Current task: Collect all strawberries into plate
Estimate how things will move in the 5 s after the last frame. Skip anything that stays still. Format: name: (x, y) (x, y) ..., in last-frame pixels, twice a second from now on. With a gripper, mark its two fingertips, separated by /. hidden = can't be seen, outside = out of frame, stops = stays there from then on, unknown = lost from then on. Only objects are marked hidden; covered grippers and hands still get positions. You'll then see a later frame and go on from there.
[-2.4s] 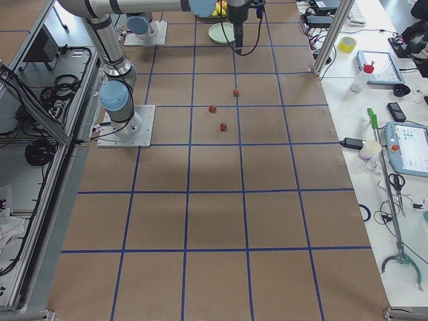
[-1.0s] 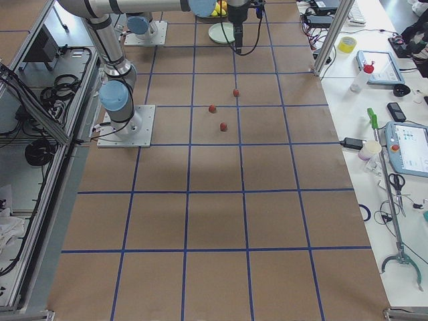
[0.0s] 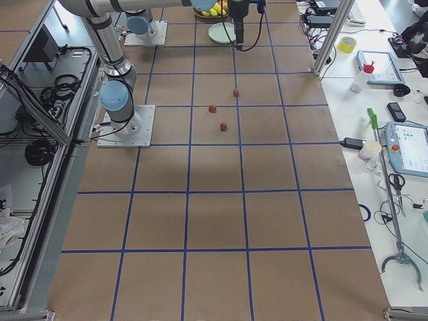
red strawberry: (236, 93) (236, 93) (236, 93) (236, 93) (236, 93) (234, 83) (229, 74) (222, 67) (217, 61) hidden hidden
robot's right gripper: (238, 36)/(240, 49) (240, 50)/(241, 64) (239, 73)/(239, 87) (237, 86)/(236, 97) (235, 90)/(235, 95) (235, 79)/(234, 84) (222, 58)/(221, 63) (217, 53)/(216, 59) (218, 51)/(217, 63) (221, 74)/(222, 86) (214, 98)/(216, 110)

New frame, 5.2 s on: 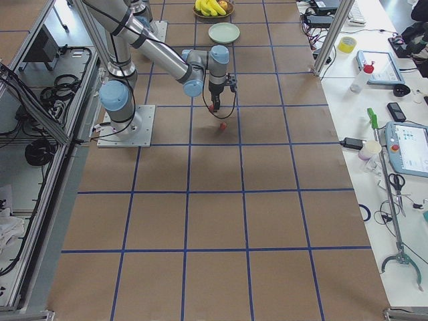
red strawberry: (212, 109) (212, 109) hidden hidden hidden hidden hidden (215, 57) hidden hidden hidden
red strawberry: (223, 126) (223, 126) (223, 126) (223, 126) (223, 126) (223, 126) (223, 126) (223, 126) (224, 120) (225, 110) (225, 101)
robot's right gripper: (213, 100)/(215, 111) (210, 105)/(212, 111) (213, 103)/(213, 107) (218, 72)/(217, 76) (219, 56)/(218, 61) (221, 57)/(220, 68) (232, 79)/(233, 91) (228, 110)/(232, 124) (222, 121)/(226, 132) (223, 123)/(224, 128) (223, 87)/(223, 92)

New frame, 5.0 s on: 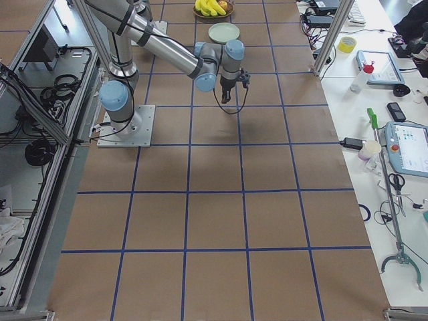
red strawberry: (225, 101) hidden hidden hidden (198, 59) stops
robot's left gripper: outside outside outside outside outside outside/(219, 5) (220, 13)/(220, 22) (222, 33)/(219, 41) (221, 47)/(216, 54) (218, 54)/(214, 60) (217, 56)/(214, 60)
robot's right gripper: (223, 86)/(223, 91) (218, 59)/(217, 64) (211, 58)/(209, 64) (219, 53)/(216, 67) (232, 49)/(230, 63) (234, 28)/(234, 41) (234, 25)/(236, 37) (240, 27)/(242, 40) (239, 28)/(241, 41) (234, 40)/(236, 53) (233, 39)/(234, 51)

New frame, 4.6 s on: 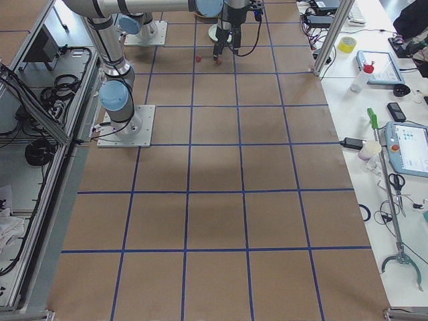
robot's left gripper: (218, 54)/(214, 60) (217, 56)/(214, 60) (217, 57)/(214, 60) (218, 57)/(215, 61) (218, 60)/(217, 62) (226, 50)/(225, 53) (234, 30)/(233, 33) (224, 25)/(223, 27) (221, 23)/(219, 26) (225, 21)/(222, 27) (221, 36)/(221, 42)

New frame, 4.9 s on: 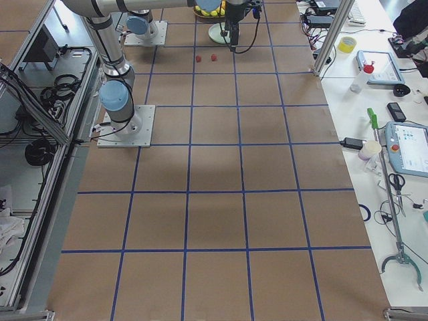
robot's left gripper: (222, 32)/(223, 38) (215, 47)/(216, 54) (210, 53)/(211, 59) (209, 55)/(210, 60) (212, 56)/(212, 56) (218, 47)/(218, 47) (217, 45)/(220, 51) (215, 51)/(220, 58) (214, 55)/(218, 61) (214, 57)/(216, 60) (223, 47)/(224, 49)

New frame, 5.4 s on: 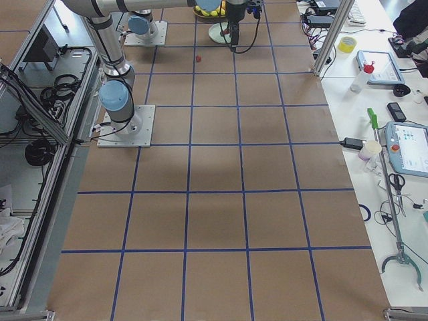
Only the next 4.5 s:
red strawberry: (198, 59) (198, 59) (198, 59) (198, 59) (198, 59) (198, 60) (198, 60) (205, 60) (214, 55) (221, 48)
robot's left gripper: (226, 30)/(227, 33) (221, 30)/(221, 32) (222, 28)/(222, 33) (218, 32)/(221, 39) (203, 46)/(204, 55) (195, 54)/(196, 62) (193, 57)/(193, 63) (197, 59)/(197, 59) (206, 55)/(206, 55) (220, 40)/(220, 40)

